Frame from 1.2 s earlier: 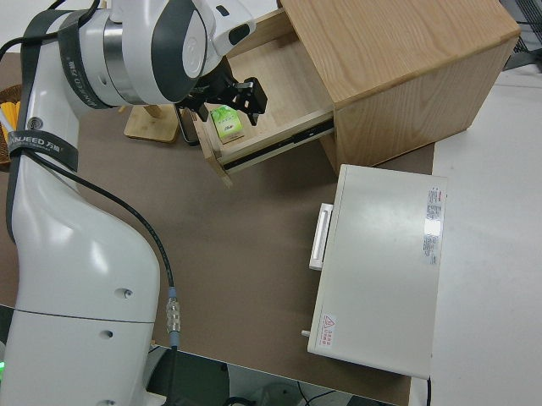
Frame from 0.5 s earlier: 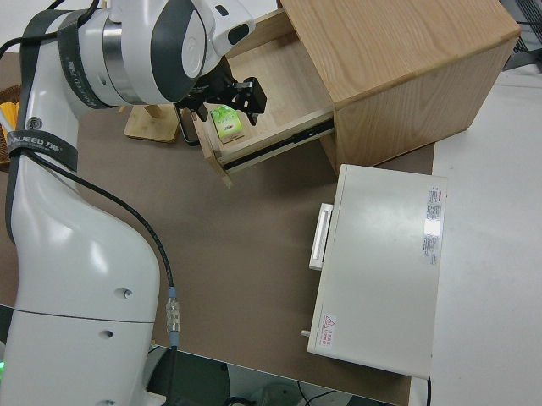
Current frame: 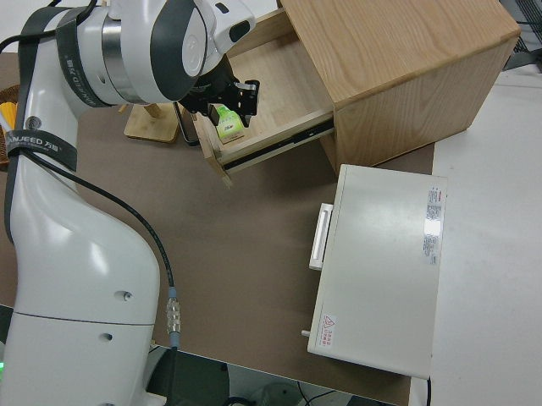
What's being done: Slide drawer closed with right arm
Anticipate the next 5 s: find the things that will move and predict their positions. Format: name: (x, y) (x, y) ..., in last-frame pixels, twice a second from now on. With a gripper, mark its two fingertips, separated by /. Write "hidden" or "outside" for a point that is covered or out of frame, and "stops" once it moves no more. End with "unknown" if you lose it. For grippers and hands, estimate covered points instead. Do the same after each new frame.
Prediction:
wooden drawer with black handle: (254, 96) (254, 96) (254, 96) (254, 96) (254, 96) (254, 96) (256, 95) (260, 93) (278, 85) (302, 74) (329, 62)
small green box: (227, 123) (227, 123) (227, 123) (227, 123) (227, 123) (227, 123) (229, 122) (234, 120) (255, 111) (268, 105) hidden
black robot gripper: (216, 124)/(246, 126) (206, 123)/(226, 124) (196, 122)/(205, 122) (179, 124)/(183, 123) (156, 130)/(161, 127) (151, 135)/(156, 132) (164, 139)/(169, 136) (185, 143)/(190, 140) (209, 133)/(214, 130) (235, 122)/(241, 119) (264, 115)/(271, 112)

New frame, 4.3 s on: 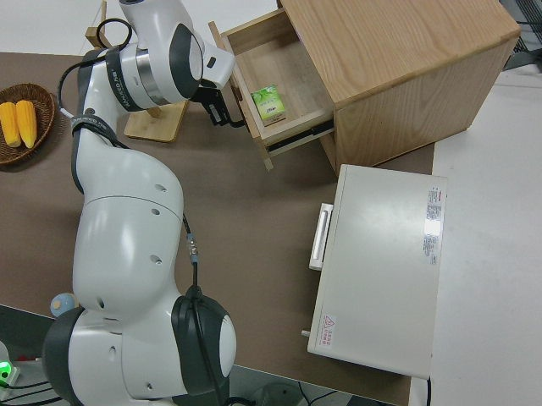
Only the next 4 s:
wooden drawer with black handle: (290, 79) (317, 68) (344, 56) (348, 54) stops
black robot gripper: (222, 125)/(227, 123) (251, 118)/(257, 115) (280, 111)/(287, 108) (273, 108)/(280, 104) (261, 106)/(267, 101) (216, 110)/(221, 105) (180, 117)/(184, 113) (174, 127)/(178, 124) (168, 136)/(172, 135)

